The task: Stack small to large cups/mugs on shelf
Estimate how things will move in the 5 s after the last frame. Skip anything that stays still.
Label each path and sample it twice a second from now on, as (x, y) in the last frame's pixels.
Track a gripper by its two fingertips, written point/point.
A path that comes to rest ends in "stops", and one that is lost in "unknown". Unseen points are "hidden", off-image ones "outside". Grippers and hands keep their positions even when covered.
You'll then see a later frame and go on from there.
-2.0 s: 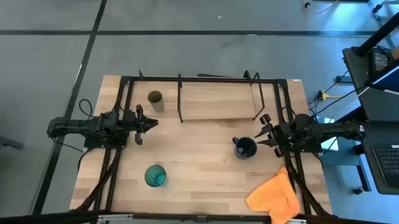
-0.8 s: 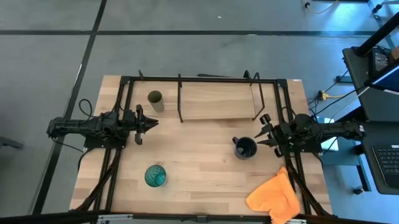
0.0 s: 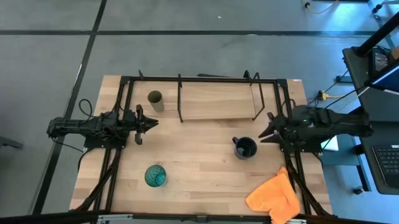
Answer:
robot's right gripper: (261, 143)/(259, 139) (267, 129)/(264, 126) (265, 113)/(261, 110) (236, 125)/(235, 122) (240, 118)/(241, 114) (250, 126)/(252, 122) (249, 135)/(250, 132) (249, 139)/(251, 135) (248, 140)/(249, 137) (248, 143)/(249, 139) (246, 144)/(248, 140)

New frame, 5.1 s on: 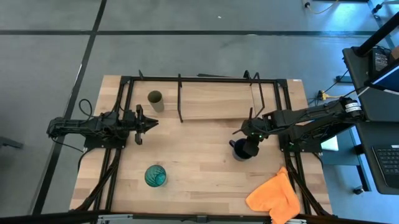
dark blue mug: (242, 150) (240, 160) (238, 169) (238, 169) (238, 169) (238, 169) (238, 172) (236, 173) (233, 167) (229, 157) (228, 149)
robot's right gripper: (246, 144)/(248, 140) (243, 149)/(243, 145) (234, 146)/(234, 142) (241, 157)/(241, 151) (240, 160)/(241, 153) (240, 165)/(241, 158) (240, 171)/(241, 164) (239, 169)/(239, 166) (234, 162)/(234, 160) (228, 153)/(228, 152) (229, 150)/(229, 149)

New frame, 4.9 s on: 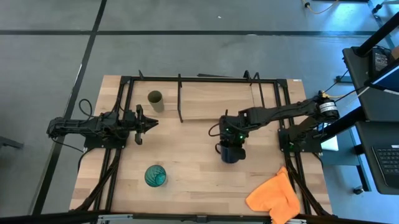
dark blue mug: (228, 152) (226, 139) (228, 142) (231, 142) (232, 142) (232, 142) (231, 141) (230, 140) stops
robot's right gripper: (230, 151)/(229, 150) (227, 143)/(227, 142) (230, 148)/(230, 147) (232, 153)/(232, 151) (231, 154)/(233, 147) (223, 141)/(227, 137) (218, 140)/(224, 138) (220, 144)/(223, 143) (222, 145)/(224, 144) (222, 146)/(224, 145) (224, 149)/(226, 148)

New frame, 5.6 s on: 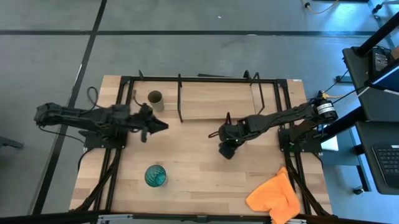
dark blue mug: (234, 138) (235, 136) (238, 131) (238, 118) (238, 104) (238, 101) stops
robot's left gripper: (169, 126)/(169, 128) (183, 136)/(183, 138) (190, 139)/(190, 140) (192, 143)/(193, 145) (192, 146)/(192, 148) (195, 144)/(195, 146) (195, 144)/(195, 146) (195, 143)/(195, 144) (204, 129)/(204, 130) (222, 118)/(222, 118) (229, 117)/(229, 117)
robot's right gripper: (228, 146)/(229, 145) (232, 145)/(233, 144) (233, 143)/(234, 142) (237, 129)/(237, 128) (234, 117)/(234, 115) (236, 108)/(237, 107) (239, 109)/(239, 108) (238, 109)/(239, 105) (240, 99)/(242, 95) (245, 105)/(245, 105) (248, 113)/(248, 113)

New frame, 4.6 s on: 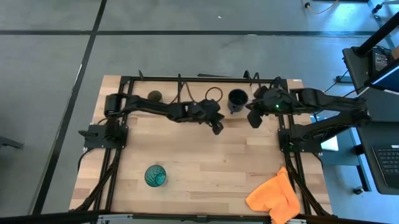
robot's left gripper: (224, 116)/(224, 116) (229, 117)/(229, 117) (228, 112)/(228, 112) (233, 111)/(233, 111) (228, 108)/(228, 108) (232, 113)/(232, 113) (240, 112)/(240, 112) (238, 112)/(238, 112) (237, 108)/(237, 108) (240, 121)/(240, 121) (205, 108)/(208, 112)
robot's right gripper: (246, 107)/(246, 107) (248, 114)/(248, 114) (250, 119)/(250, 119) (250, 119)/(250, 119) (250, 119)/(250, 119) (250, 118)/(250, 118) (250, 117)/(251, 117) (252, 117)/(252, 117) (252, 117)/(253, 117) (249, 116)/(249, 116) (244, 117)/(249, 110)

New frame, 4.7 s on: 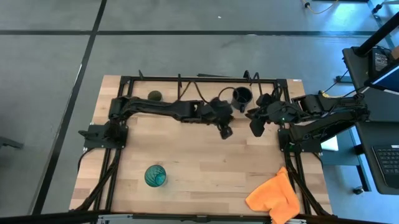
tall gray cup: (156, 101) (156, 101) (156, 101) (156, 101) (156, 101) (156, 101) (157, 102) (158, 101) (160, 93) (174, 87) (191, 93)
robot's left gripper: (233, 117)/(234, 118) (182, 105)/(186, 110) (151, 94)/(156, 98) (147, 87)/(151, 90) (148, 89)/(152, 92) (150, 91)/(154, 94) (151, 92)/(154, 95) (154, 94)/(154, 94) (153, 86)/(153, 86) (160, 77)/(160, 77) (191, 88)/(191, 88)
robot's right gripper: (246, 116)/(248, 113) (243, 117)/(248, 110) (240, 121)/(245, 114) (237, 122)/(243, 116) (236, 119)/(242, 113) (236, 119)/(242, 113) (236, 119)/(242, 113) (238, 120)/(244, 114) (240, 119)/(246, 113) (240, 118)/(247, 112) (249, 106)/(256, 102)

